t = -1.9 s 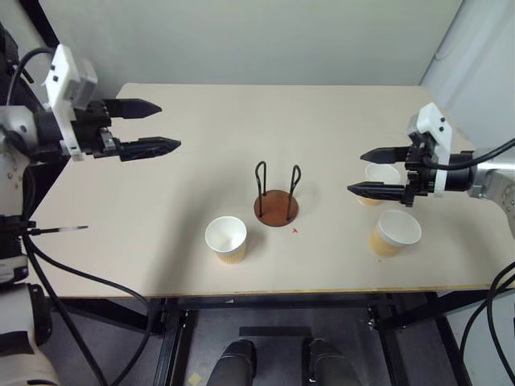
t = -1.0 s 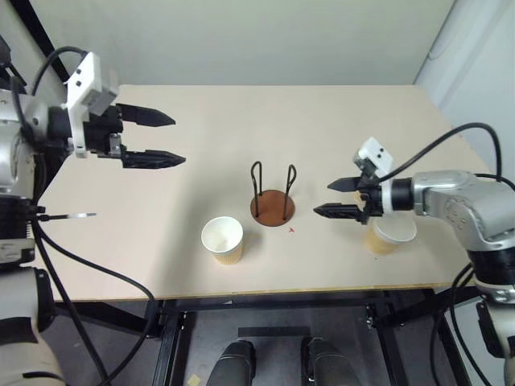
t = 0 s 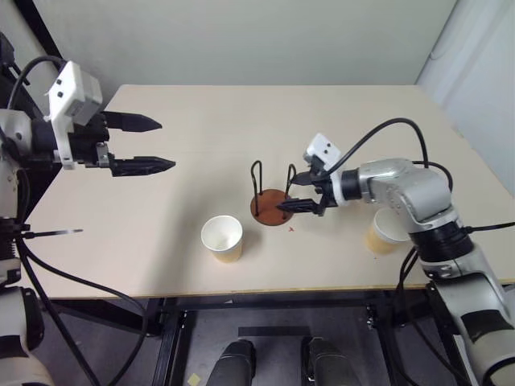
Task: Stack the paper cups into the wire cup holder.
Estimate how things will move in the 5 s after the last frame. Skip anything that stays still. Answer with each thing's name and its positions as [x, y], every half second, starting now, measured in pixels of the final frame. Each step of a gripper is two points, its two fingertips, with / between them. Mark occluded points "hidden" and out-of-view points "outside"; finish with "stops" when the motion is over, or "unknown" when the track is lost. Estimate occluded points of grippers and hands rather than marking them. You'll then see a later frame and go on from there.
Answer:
wire cup holder with wooden base: [274, 198] [270, 197] [288, 214] [300, 215] [306, 214] stops
tan and white paper cup: hidden [375, 183] [375, 183] [375, 183] [375, 183] [375, 183] [375, 183] [375, 183] [376, 175] [340, 146] [325, 160]
left gripper: [162, 126]/[176, 163] [161, 126]/[175, 163] [164, 130]/[177, 166] [171, 131]/[182, 167] [175, 132]/[185, 168] [177, 132]/[187, 167] [180, 130]/[190, 165] [178, 128]/[189, 165] [177, 127]/[188, 164] [186, 128]/[195, 165] [200, 125]/[205, 166]
right gripper: [289, 181]/[275, 207] [276, 188]/[271, 195] [298, 207]/[295, 211] [316, 209]/[314, 213] [336, 207]/[332, 220] [358, 179]/[352, 202] [374, 158]/[368, 183] [375, 169]/[374, 192] [375, 179]/[373, 188] [347, 156]/[342, 165] [333, 169]/[329, 180]

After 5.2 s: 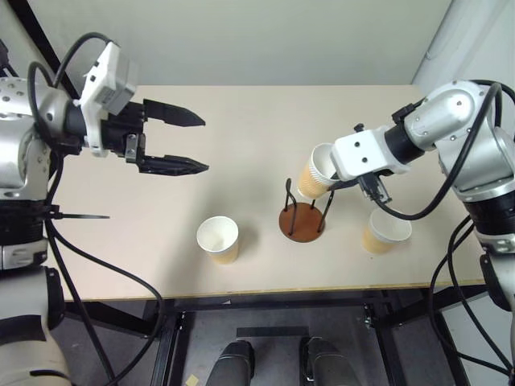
tan and white paper cup: [321, 170] [310, 198] [308, 203] stops
tan and white paper cup: [390, 232] [390, 232] [390, 232] [390, 232] [388, 230] [383, 227] [371, 179] [353, 133] [328, 156] [320, 173] [315, 191]
right gripper: [330, 179]/[327, 190] [311, 194]/[317, 205] [332, 199]/[343, 223] [366, 210]/[378, 241] [384, 225]/[394, 253] [380, 230]/[382, 244] [373, 184]/[369, 194] [358, 142]/[354, 152] [333, 165]/[330, 174] [325, 183]/[323, 191] [316, 187]/[323, 204]

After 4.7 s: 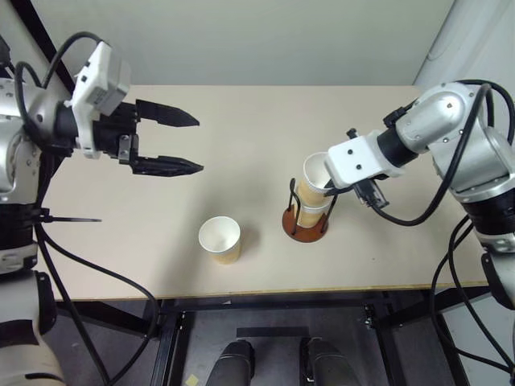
tan and white paper cup: [319, 179] [311, 199] stops
tan and white paper cup: [221, 239] [221, 239] [221, 239] [221, 239] [221, 239] [231, 231] [241, 223] [256, 206] [280, 145] [312, 151] [321, 160]
left gripper: [200, 124]/[204, 168] [199, 121]/[204, 166] [186, 125]/[192, 167] [160, 149]/[165, 190] [163, 148]/[167, 189] [167, 148]/[172, 189] [172, 148]/[177, 189] [175, 143]/[180, 185] [153, 116]/[163, 159] [156, 92]/[167, 135] [158, 82]/[170, 125]
right gripper: [323, 187]/[323, 196] [311, 187]/[323, 209] [290, 152]/[303, 200] [254, 197]/[273, 240] [234, 219]/[259, 257] [240, 221]/[257, 248] [247, 223]/[254, 240] [258, 214]/[258, 223] [286, 153]/[282, 165] [320, 160]/[316, 171] [328, 169]/[327, 179]

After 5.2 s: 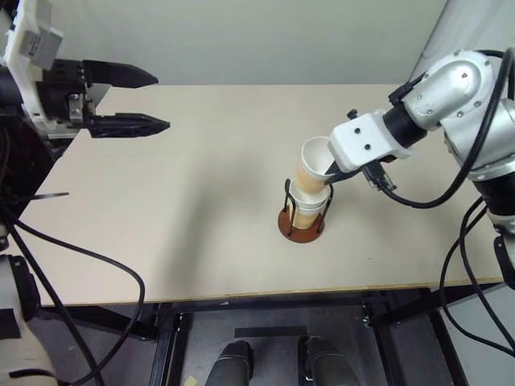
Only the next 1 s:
tan and white paper cup: [319, 164] [312, 179] [312, 194]
right gripper: [324, 174]/[324, 183] [319, 189]/[320, 198] [303, 141]/[311, 173]

